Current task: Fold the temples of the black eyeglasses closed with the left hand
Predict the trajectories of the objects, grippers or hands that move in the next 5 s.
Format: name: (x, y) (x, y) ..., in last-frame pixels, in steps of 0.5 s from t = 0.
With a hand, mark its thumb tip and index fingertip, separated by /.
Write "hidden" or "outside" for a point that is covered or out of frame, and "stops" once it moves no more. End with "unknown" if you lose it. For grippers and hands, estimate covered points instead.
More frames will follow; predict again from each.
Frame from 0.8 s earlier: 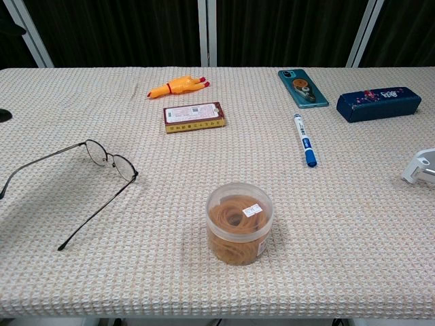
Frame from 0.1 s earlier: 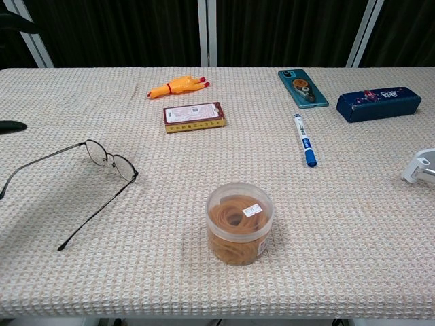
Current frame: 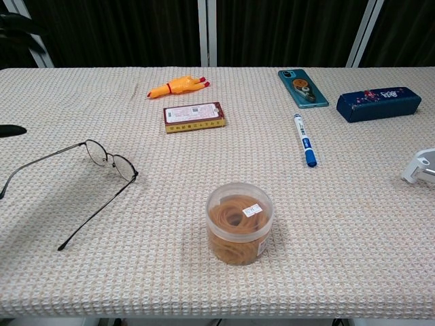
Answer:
black eyeglasses: (84, 178) (84, 178) (84, 178) (97, 170) (108, 151) (112, 141) (119, 138) (122, 139) (128, 149) (133, 155) (133, 155)
left robot hand: (26, 130)/(48, 32) (48, 140)/(90, 108) (62, 171)/(103, 147) (79, 178)/(120, 159) (87, 169)/(127, 151) (47, 172)/(86, 157) (12, 137)/(43, 112) (50, 128)/(82, 101) (81, 142)/(116, 115) (79, 143)/(114, 112) (81, 139)/(126, 95)

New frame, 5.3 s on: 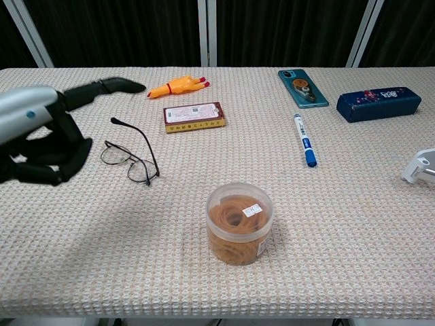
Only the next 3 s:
black eyeglasses: (133, 155) (133, 155) (130, 152) (125, 159) (123, 165) stops
left robot hand: (89, 141)/(144, 88) (133, 173)/(180, 133) (119, 169)/(159, 133) (104, 176)/(140, 145) (102, 175)/(138, 147) (103, 166)/(140, 137) outside

